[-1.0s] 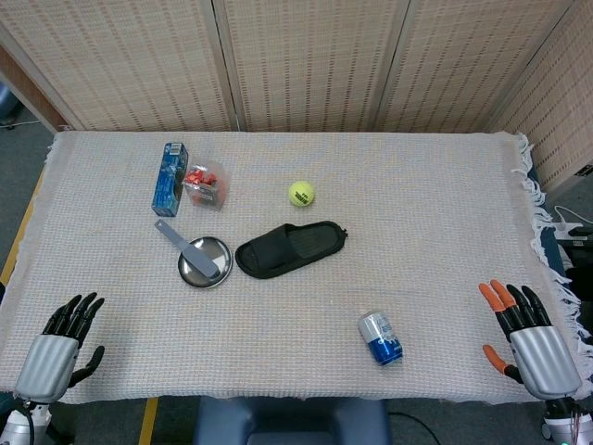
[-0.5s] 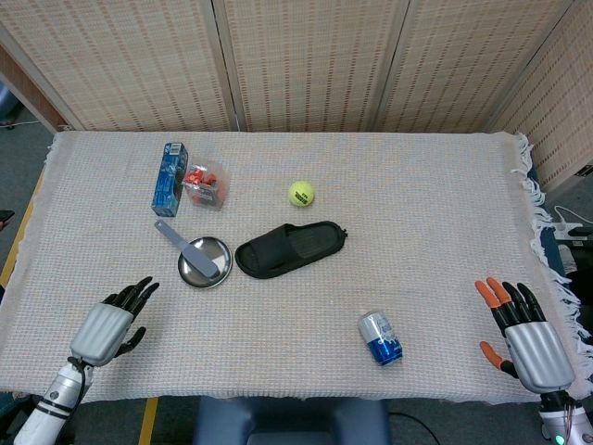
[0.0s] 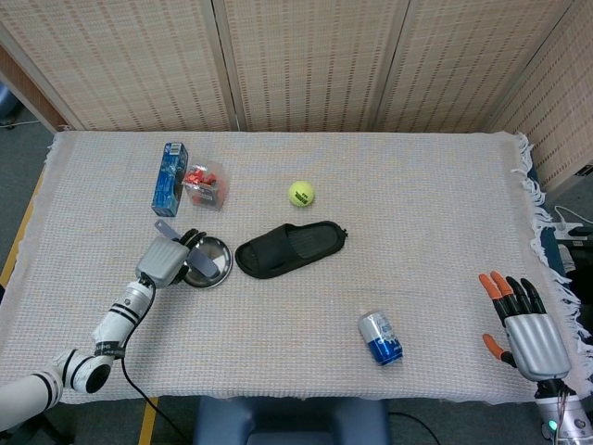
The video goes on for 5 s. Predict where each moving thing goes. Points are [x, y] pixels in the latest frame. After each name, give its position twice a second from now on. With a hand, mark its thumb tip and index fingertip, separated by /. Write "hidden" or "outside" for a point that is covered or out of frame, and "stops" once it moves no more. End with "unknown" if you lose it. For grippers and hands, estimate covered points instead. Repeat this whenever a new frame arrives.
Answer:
gray shoe brush: [189, 251] [189, 251] [187, 251] [186, 250] [186, 250] [185, 251] [182, 253] [185, 256] [199, 249] [230, 249] [244, 248]
left robot hand: [186, 269]/[205, 234] [180, 263]/[196, 231] [177, 259]/[191, 232] [183, 262]/[196, 236] [196, 267]/[208, 242] [198, 265]/[207, 243] [197, 263]/[206, 244] [199, 266]/[208, 245] [222, 263]/[224, 238] [247, 260]/[255, 239] [259, 258]/[268, 239]
right robot hand: [485, 336]/[481, 275] [483, 338]/[477, 278] [481, 340]/[475, 279] [480, 341]/[474, 280] [477, 344]/[471, 283] [478, 346]/[470, 285] [478, 347]/[469, 286] [452, 320]/[438, 265] [391, 276]/[369, 239] [361, 264]/[339, 235] [354, 264]/[334, 234]

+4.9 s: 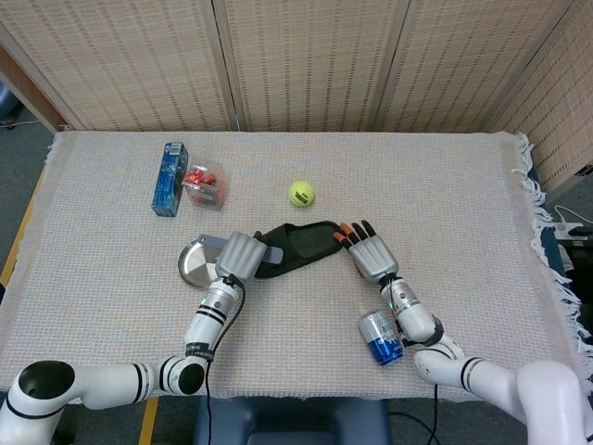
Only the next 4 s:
gray shoe brush: [243, 248] [248, 245] [247, 243] [254, 242] [240, 237] [233, 248] [198, 254] [188, 256] [188, 251]
left robot hand: [258, 259]/[266, 240] [264, 255]/[272, 236] [264, 254]/[273, 235] [271, 255]/[280, 237] [259, 250]/[266, 229] [249, 259]/[257, 243] [223, 266]/[225, 243] [213, 266]/[218, 244] [217, 263]/[221, 236]
right robot hand: [356, 264]/[335, 234] [350, 265]/[331, 235] [350, 265]/[331, 235] [350, 266]/[330, 236] [350, 265]/[330, 236] [352, 256]/[333, 215] [370, 251]/[353, 203] [374, 253]/[356, 204] [377, 250]/[359, 201]

